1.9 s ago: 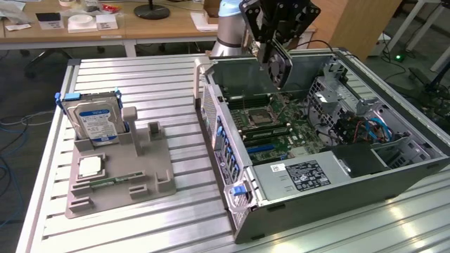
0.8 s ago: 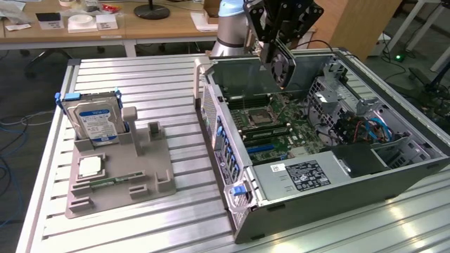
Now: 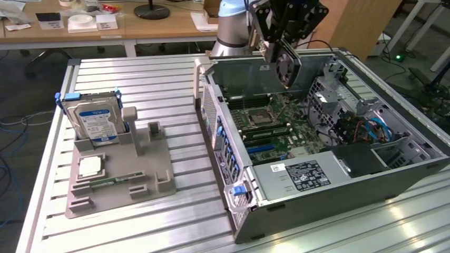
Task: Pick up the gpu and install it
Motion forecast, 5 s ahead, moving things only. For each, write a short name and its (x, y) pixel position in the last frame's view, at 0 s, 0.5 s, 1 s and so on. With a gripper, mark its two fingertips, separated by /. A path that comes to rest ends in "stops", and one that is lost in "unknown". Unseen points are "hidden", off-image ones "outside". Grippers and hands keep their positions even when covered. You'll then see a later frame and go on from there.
graphics card with black fan: (282, 60) (288, 59) (294, 59) (300, 58) (305, 57) (311, 56) stops
gripper: (278, 60)/(269, 61) (284, 60)/(275, 60) (291, 59)/(282, 60) (297, 58)/(289, 59) (304, 57)/(296, 58) (311, 57)/(303, 57) stops

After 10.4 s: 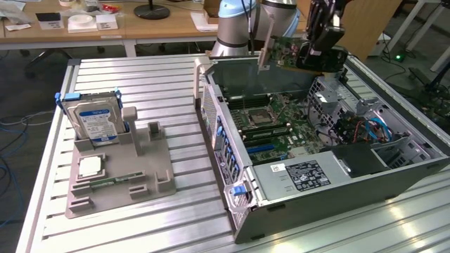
graphics card with black fan: (305, 54) (305, 55) (304, 56) (303, 59) (302, 62) (300, 65) (298, 69) (295, 72) (292, 75) (289, 79) (286, 84)
gripper: (306, 59)/(307, 64) (306, 59)/(308, 65) (305, 60)/(308, 65) (304, 62)/(308, 67) (303, 66)/(306, 71) (302, 69)/(305, 74) (301, 71)/(304, 76) (298, 74)/(301, 80) (294, 78)/(298, 83) (291, 82)/(294, 87) (287, 86)/(291, 91)

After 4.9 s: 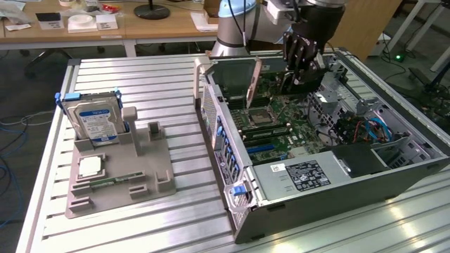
graphics card with black fan: (287, 83) (285, 87) (282, 91) (280, 96) (278, 102) (276, 108) (274, 111) (273, 114) (273, 116) (272, 118) (271, 120)
gripper: (288, 85)/(292, 91) (286, 89)/(289, 95) (285, 94)/(288, 99) (283, 98)/(286, 104) (285, 105)/(288, 111) (281, 110)/(284, 116) (277, 113)/(280, 119) (277, 116)/(280, 122) (277, 118)/(280, 124) (275, 120)/(278, 126) (274, 123)/(277, 129)

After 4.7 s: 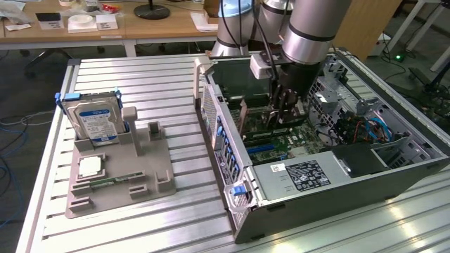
graphics card with black fan: (271, 118) (270, 120) (268, 123) (267, 125) (266, 128) (265, 129) (264, 131) (263, 133) (262, 134) stops
gripper: (275, 121)/(278, 127) (273, 124)/(276, 130) (272, 127)/(274, 133) (271, 129)/(274, 135) (270, 131)/(273, 137) (269, 134)/(272, 140) (268, 135)/(271, 141) (268, 136)/(270, 142) (267, 137)/(269, 143) stops

